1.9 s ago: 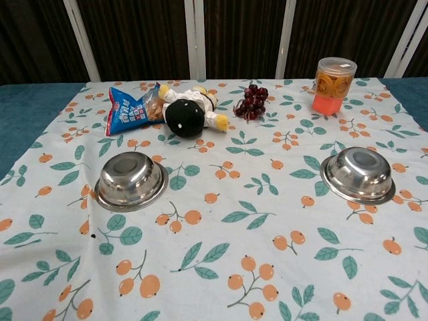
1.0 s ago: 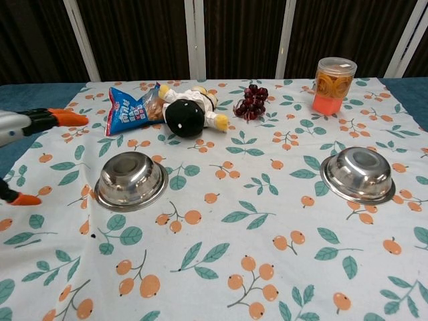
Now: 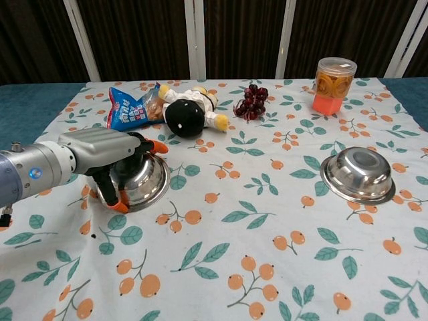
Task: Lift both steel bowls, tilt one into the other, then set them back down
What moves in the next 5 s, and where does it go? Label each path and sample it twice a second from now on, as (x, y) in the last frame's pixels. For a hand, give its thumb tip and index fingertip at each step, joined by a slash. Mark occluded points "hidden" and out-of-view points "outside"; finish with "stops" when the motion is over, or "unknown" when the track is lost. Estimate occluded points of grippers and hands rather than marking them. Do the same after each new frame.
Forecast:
steel bowl: (133, 182) (137, 181) (124, 140) (98, 102) (82, 79) (79, 77) (76, 80) (74, 82) (75, 83) (89, 76) (116, 49)
steel bowl: (358, 175) (358, 175) (358, 175) (358, 175) (358, 175) (358, 175) (357, 175) (353, 173) (354, 174) (356, 153) (367, 82)
left robot hand: (128, 211)/(168, 150) (133, 209)/(168, 157) (122, 170)/(153, 114) (101, 130)/(124, 70) (89, 107)/(105, 44) (86, 104)/(102, 43) (83, 107)/(99, 47) (81, 108)/(97, 49) (82, 109)/(98, 51) (95, 103)/(107, 40) (124, 78)/(128, 13)
right robot hand: outside outside outside outside (400, 191)/(353, 137) (386, 192)/(341, 142) (381, 193)/(335, 144) (375, 192)/(330, 145) (377, 191)/(334, 145) (375, 169)/(337, 122) (375, 97)/(361, 49)

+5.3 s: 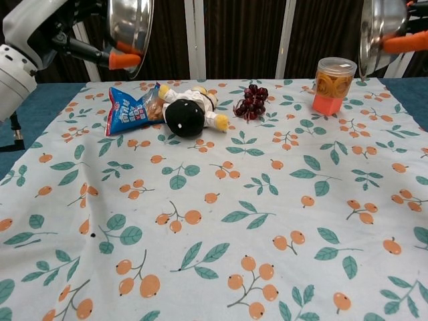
steel bowl: (130, 31) (164, 3) (178, 7) (195, 13) (212, 13) (231, 16) (248, 22) (238, 16) (217, 6) (226, 9) (253, 16)
steel bowl: (383, 35) (371, 5) (339, 19) (312, 25) (293, 27) (283, 30) (282, 34) (295, 28) (307, 18) (301, 19) (290, 25)
left robot hand: (140, 60)/(139, 0) (181, 23)/(169, 0) (194, 29)/(186, 0) (210, 36)/(207, 0) (227, 33)/(225, 0) (244, 34)/(245, 0) (259, 37)/(263, 0) (252, 31)/(254, 0) (235, 21)/(232, 0) (243, 24)/(242, 0) (267, 31)/(271, 0)
right robot hand: (383, 45)/(395, 0) (375, 3)/(376, 0) (353, 3)/(348, 0) (336, 1)/(324, 0) (318, 0)/(305, 0) (308, 0)/(296, 0) (305, 2)/(296, 0) (317, 2)/(309, 0) (331, 0)/(321, 0) (324, 0)/(315, 0) (313, 0)/(304, 0)

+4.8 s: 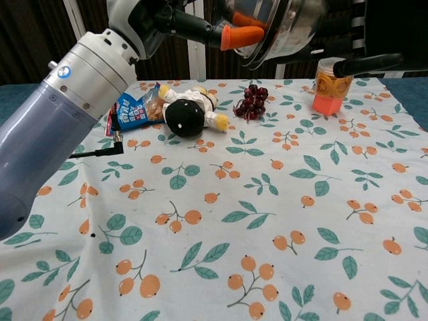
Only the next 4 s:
steel bowl: (251, 18) (257, 12) (224, 12) (194, 60) (167, 129) (150, 191) (134, 205) (138, 217) (138, 217)
steel bowl: (290, 22) (290, 29) (326, 17) (344, 70) (369, 146) (376, 190) (367, 199) (364, 214) (364, 216)
left robot hand: (264, 33)/(269, 0) (274, 25)/(275, 0) (239, 32)/(247, 0) (194, 90)/(227, 23) (156, 162)/(203, 95) (134, 223)/(187, 169) (120, 235)/(179, 169) (134, 221)/(181, 156) (86, 194)/(144, 105)
right robot hand: (313, 0)/(304, 0) (312, 0)/(304, 0) (344, 0)/(338, 0) (361, 83)/(340, 40) (393, 164)/(349, 112) (407, 203)/(347, 159) (398, 220)/(339, 162) (387, 245)/(333, 174) (395, 213)/(341, 135)

